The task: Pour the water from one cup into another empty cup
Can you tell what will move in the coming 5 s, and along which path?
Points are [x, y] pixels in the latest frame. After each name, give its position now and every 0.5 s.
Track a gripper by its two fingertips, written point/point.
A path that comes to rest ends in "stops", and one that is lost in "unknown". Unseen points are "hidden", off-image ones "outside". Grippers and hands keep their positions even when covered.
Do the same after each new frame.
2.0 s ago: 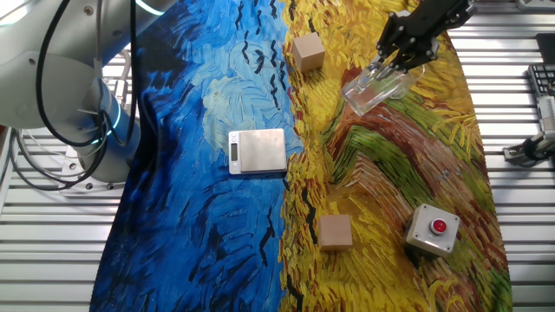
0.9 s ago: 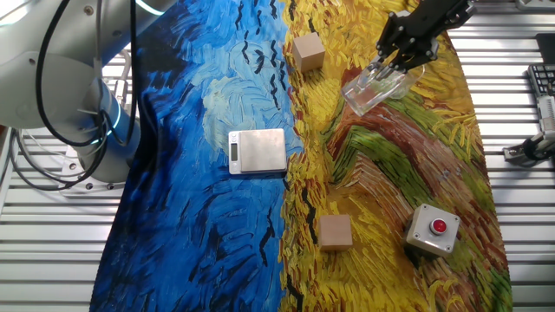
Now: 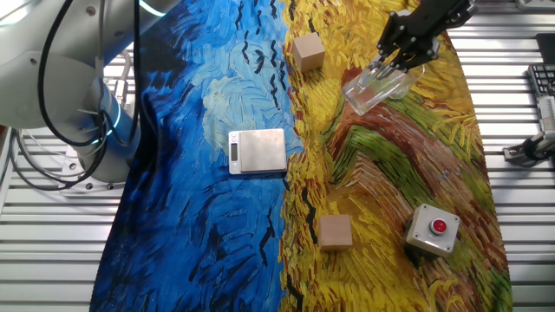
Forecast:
gripper: [371, 71]/[376, 76] [372, 71]/[377, 76] [374, 70]/[378, 75] [369, 74]/[373, 79] [367, 75]/[371, 81] [364, 81]/[368, 86] [366, 77]/[370, 82] [364, 79]/[368, 84] stops

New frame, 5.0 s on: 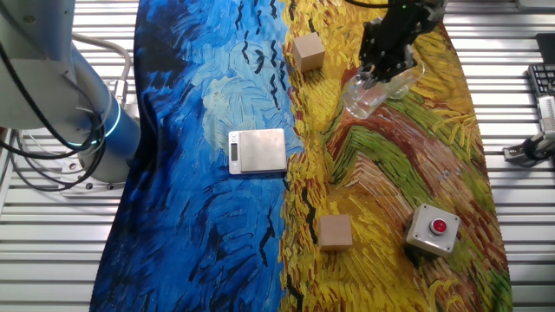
gripper: [361, 81]/[365, 87] [362, 81]/[366, 86] [364, 81]/[368, 86] [363, 80]/[367, 86] [361, 82]/[365, 87] [359, 85]/[362, 90] [358, 86]/[362, 91] [357, 90]/[361, 95] [356, 93]/[360, 98] [355, 98]/[359, 103] [355, 99]/[358, 104]

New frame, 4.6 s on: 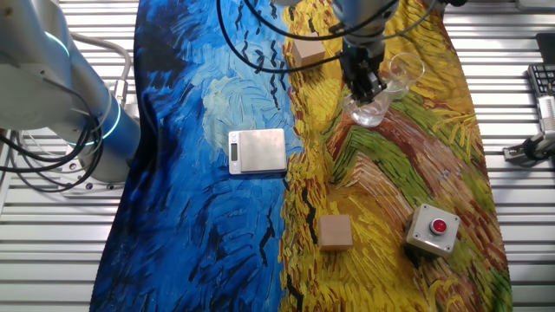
gripper: [355, 98]/[359, 103] [355, 99]/[358, 104] [354, 101]/[358, 106] [353, 103]/[357, 108] [353, 104]/[357, 109] [352, 105]/[356, 110] [352, 105]/[356, 110] [352, 106]/[356, 110] [351, 106]/[356, 111] [349, 103]/[358, 113] [341, 97]/[364, 119]

